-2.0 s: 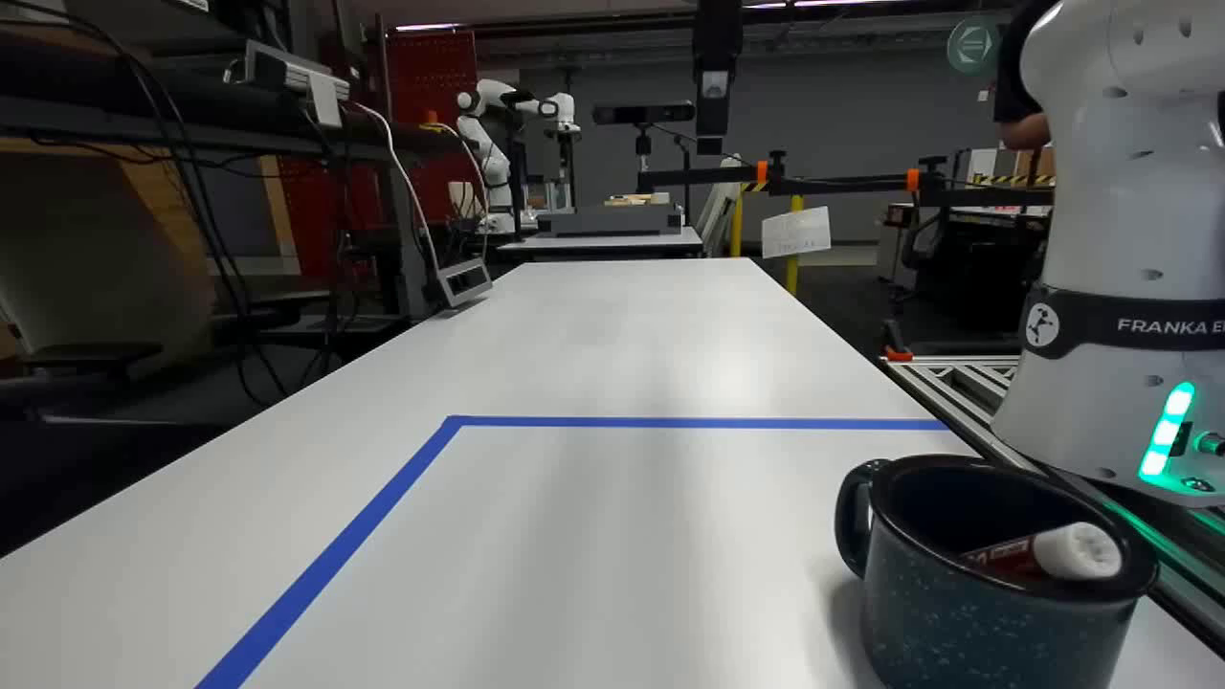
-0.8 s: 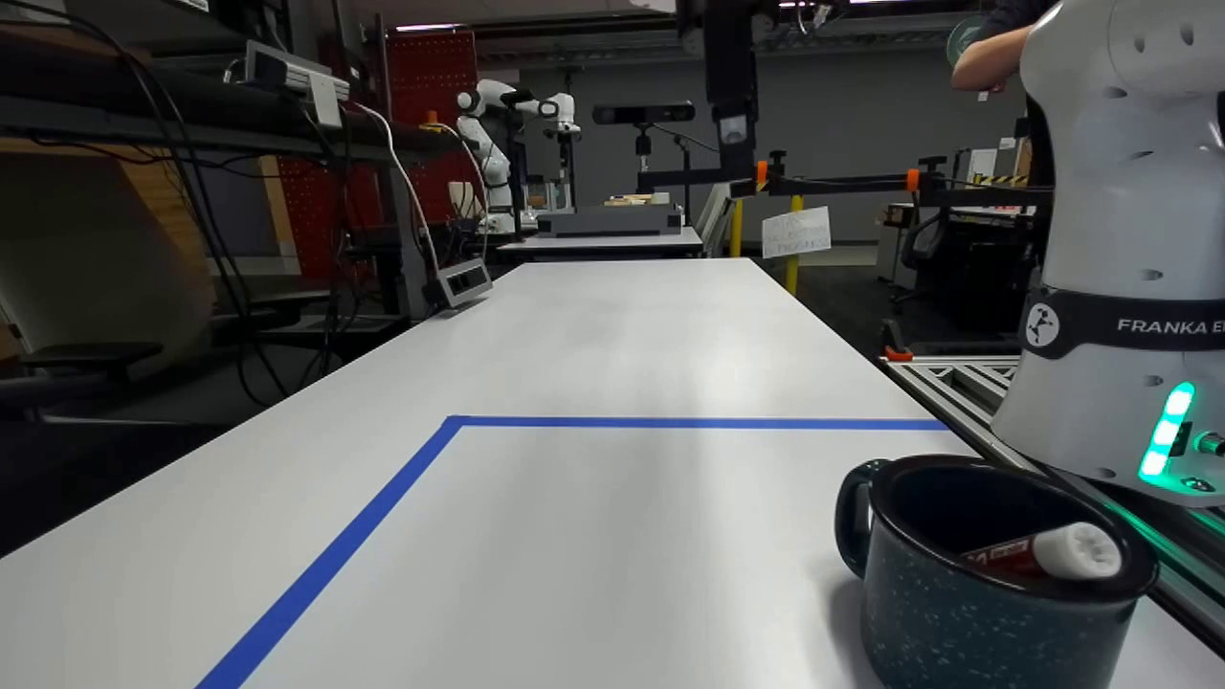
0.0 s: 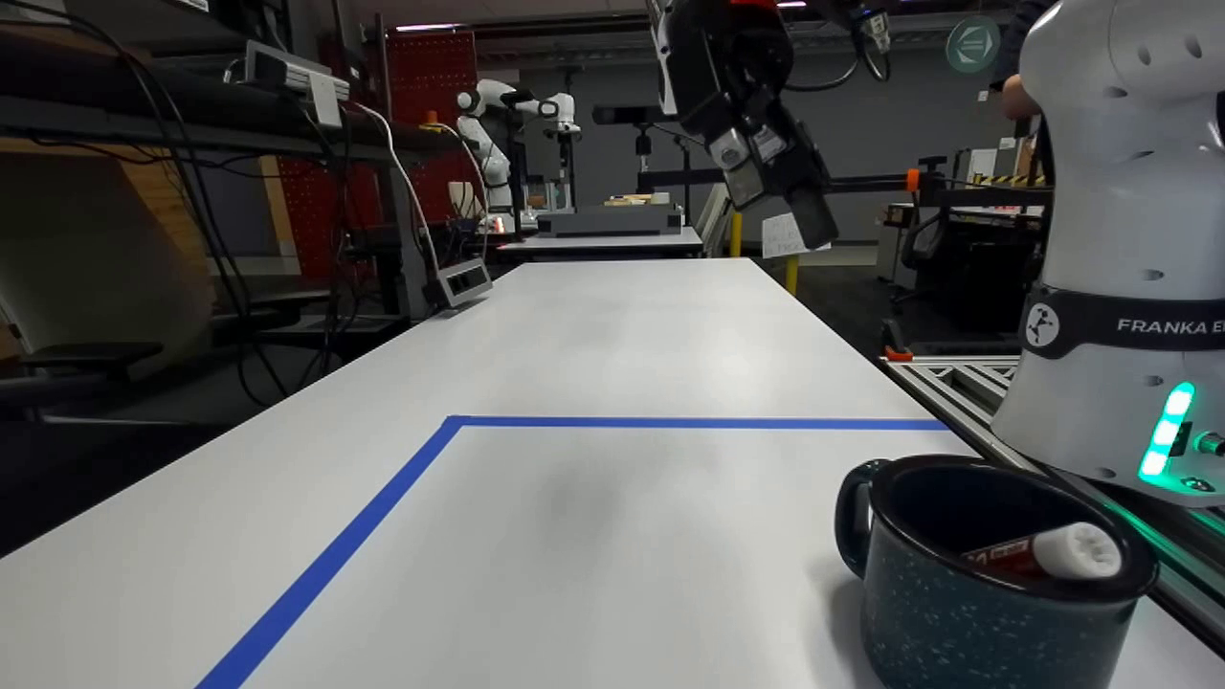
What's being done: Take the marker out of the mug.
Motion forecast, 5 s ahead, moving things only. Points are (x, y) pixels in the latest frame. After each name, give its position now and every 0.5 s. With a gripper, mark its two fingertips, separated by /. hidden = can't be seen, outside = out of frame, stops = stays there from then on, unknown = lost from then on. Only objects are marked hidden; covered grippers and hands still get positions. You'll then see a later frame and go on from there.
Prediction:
gripper: (821, 246)/(761, 213) (870, 253)/(750, 232) (981, 337)/(750, 339) (990, 374)/(746, 382) (1009, 446)/(778, 477) (1033, 466)/(819, 519) (1077, 465)/(900, 545) (1107, 457)/(958, 551) (1110, 486)/(1003, 562) (1126, 487)/(1017, 570) (1127, 487)/(1017, 570)

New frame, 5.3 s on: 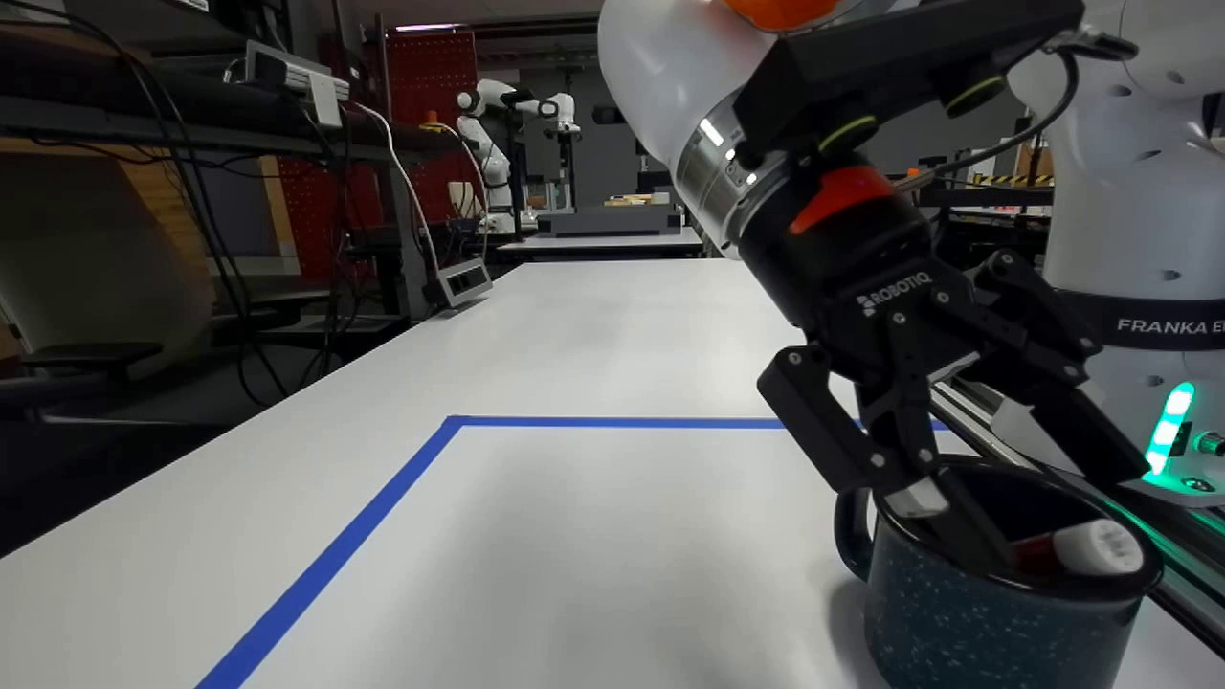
red and white Expo marker: (1032, 559) (1032, 559) (1033, 558) (1035, 557) (1039, 555) (1044, 543) (1013, 522) (979, 474) (899, 323) (771, 265) (742, 342)
dark blue speckled mug: (997, 580) (997, 580) (997, 580) (997, 580) (996, 579) (992, 578) (988, 576) (977, 574) (953, 572) stops
gripper: (1114, 480)/(1000, 563) (1144, 463)/(1052, 551) (1146, 460)/(1071, 540) (1145, 461)/(1071, 543) (1124, 486)/(1053, 567) (1100, 530)/(1076, 557) (1086, 534)/(1062, 559) (1039, 467)/(1006, 485) (969, 255)/(922, 259) (789, 221)/(745, 224) (776, 335)/(739, 340)

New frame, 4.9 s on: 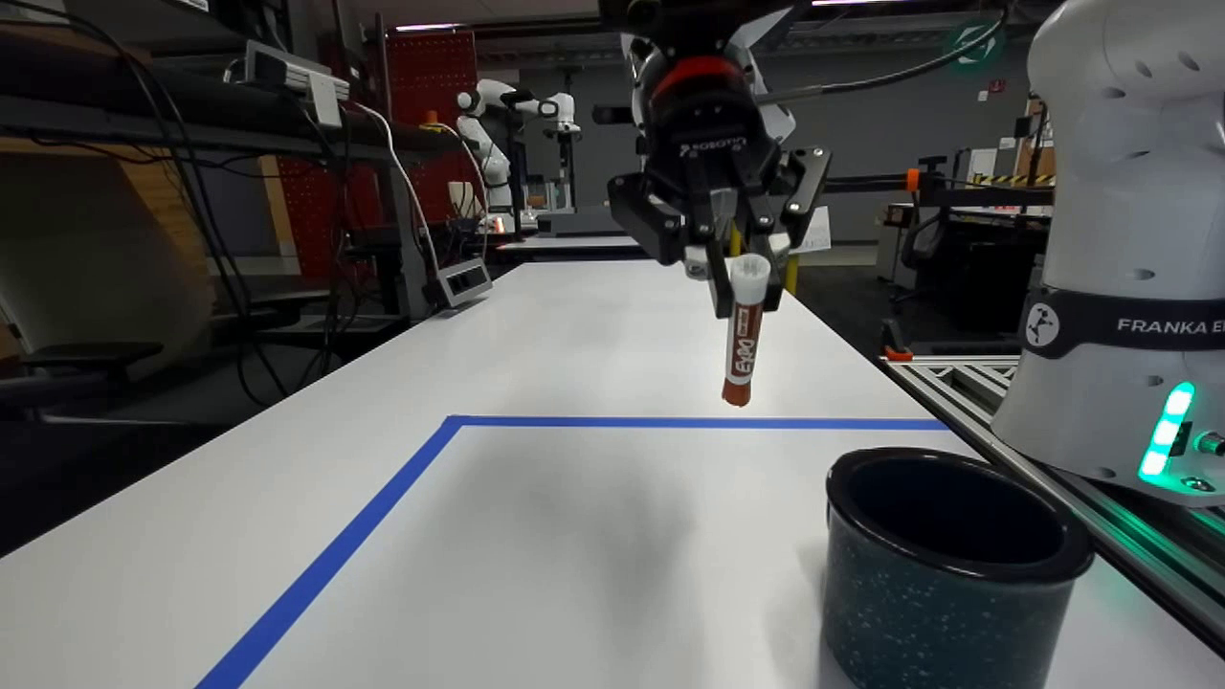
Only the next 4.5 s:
red and white Expo marker: (745, 329) (734, 376) (724, 424) (713, 465) (703, 486) (702, 512) stops
gripper: (773, 306)/(735, 311) (777, 394)/(742, 400) (763, 451)/(732, 457) (729, 474)/(700, 476) (725, 494)/(688, 496) (754, 471)/(643, 479) (802, 389)/(668, 416) (865, 300)/(741, 346) (845, 261)/(729, 301) (845, 261)/(729, 301)

